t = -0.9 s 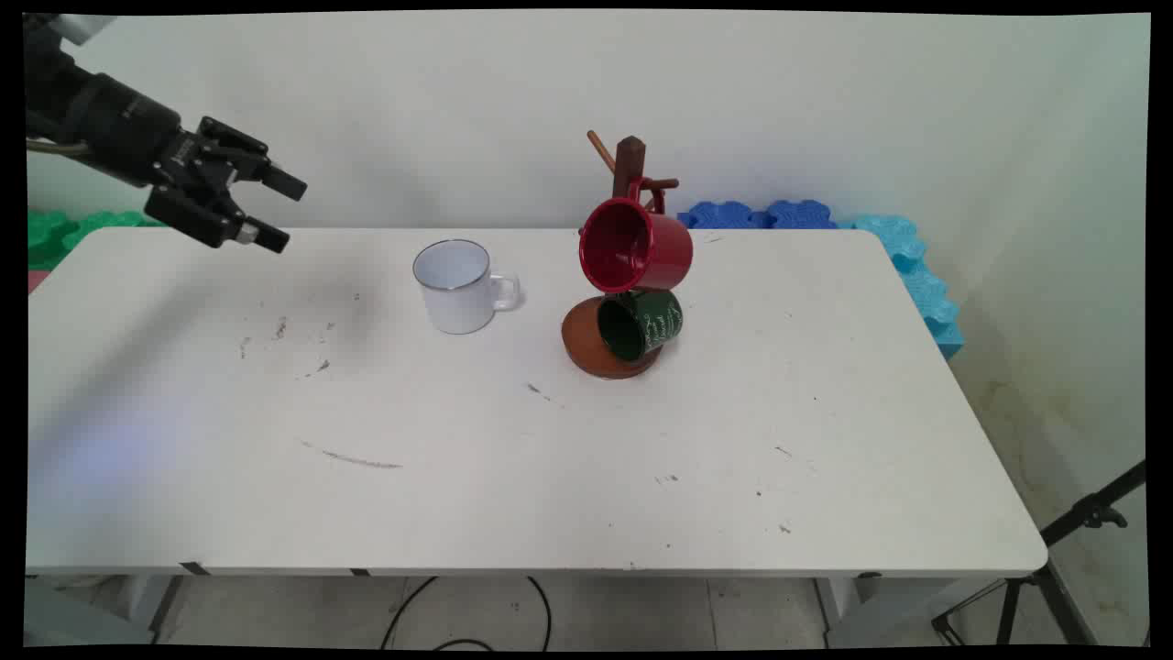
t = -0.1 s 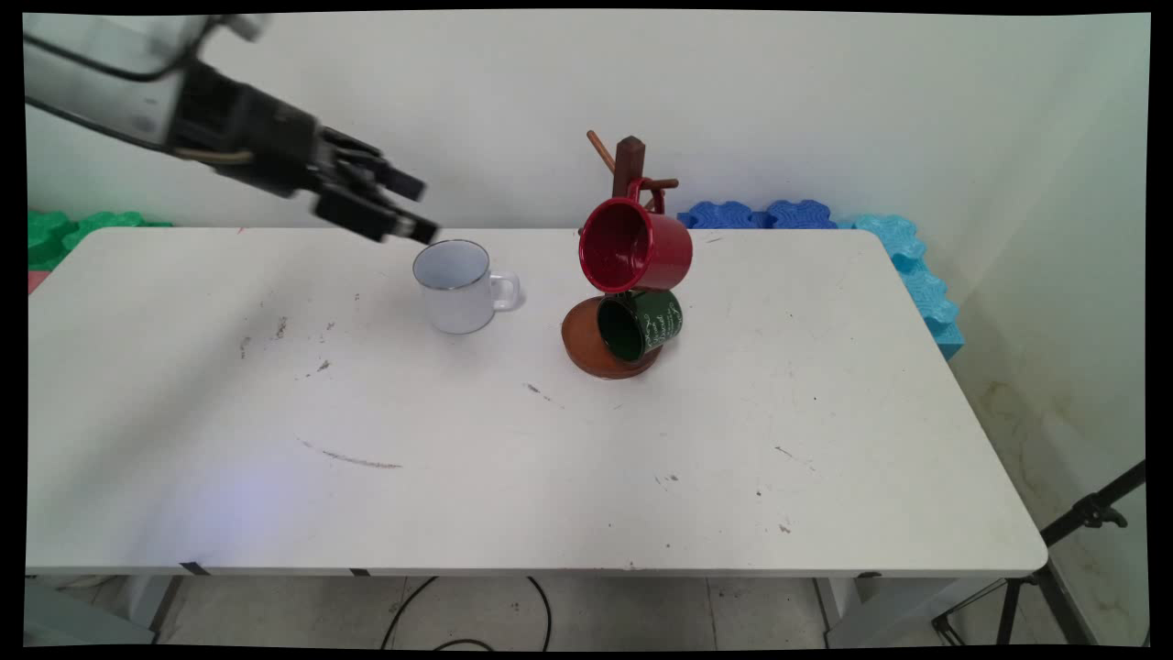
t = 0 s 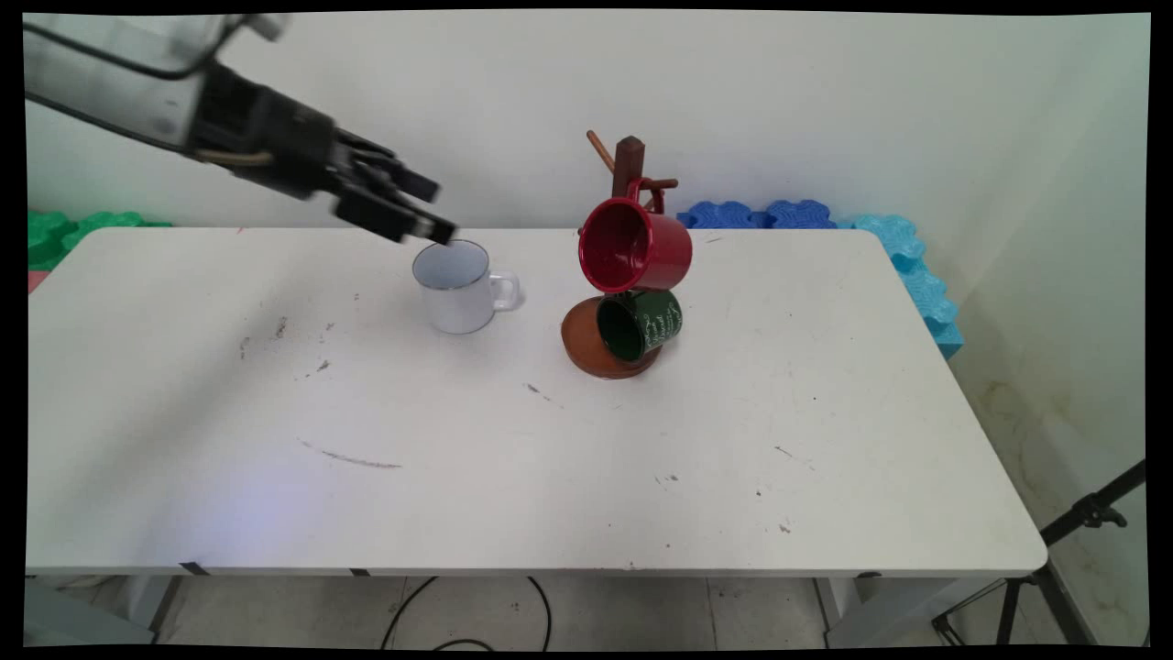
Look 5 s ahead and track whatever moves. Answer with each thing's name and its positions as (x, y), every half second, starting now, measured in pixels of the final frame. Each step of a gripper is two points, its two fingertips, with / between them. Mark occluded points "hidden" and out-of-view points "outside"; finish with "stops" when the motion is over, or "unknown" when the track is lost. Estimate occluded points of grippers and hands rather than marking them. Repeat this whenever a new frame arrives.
red mug: (636, 242) (636, 242) (636, 242) (636, 242) (636, 242) (642, 242) (647, 243) (640, 244) (633, 246) (595, 256) (498, 287)
black robot gripper: (453, 235)/(436, 193) (566, 262)/(532, 223) (648, 280)/(601, 240) (697, 293)/(642, 250) (711, 294)/(653, 250) (701, 283)/(664, 255) (681, 274)/(670, 264) (673, 282)/(662, 272) (665, 290)/(654, 279) (620, 308)/(611, 297) (503, 339)/(498, 328)

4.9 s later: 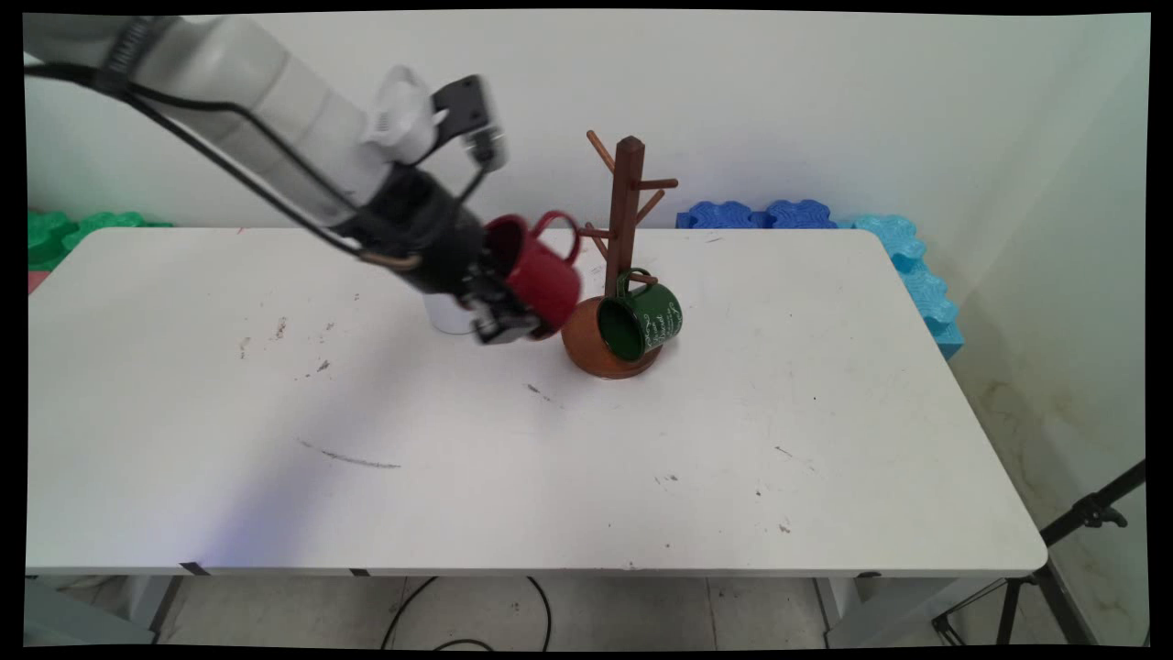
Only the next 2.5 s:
red mug: (524, 275) (428, 321) (395, 363) (391, 388) (397, 406) (403, 414)
black robot gripper: (533, 326)/(528, 315) (420, 373)/(418, 362) (381, 414)/(381, 402) (375, 438)/(375, 425) (378, 454)/(378, 441) (385, 460)/(385, 447)

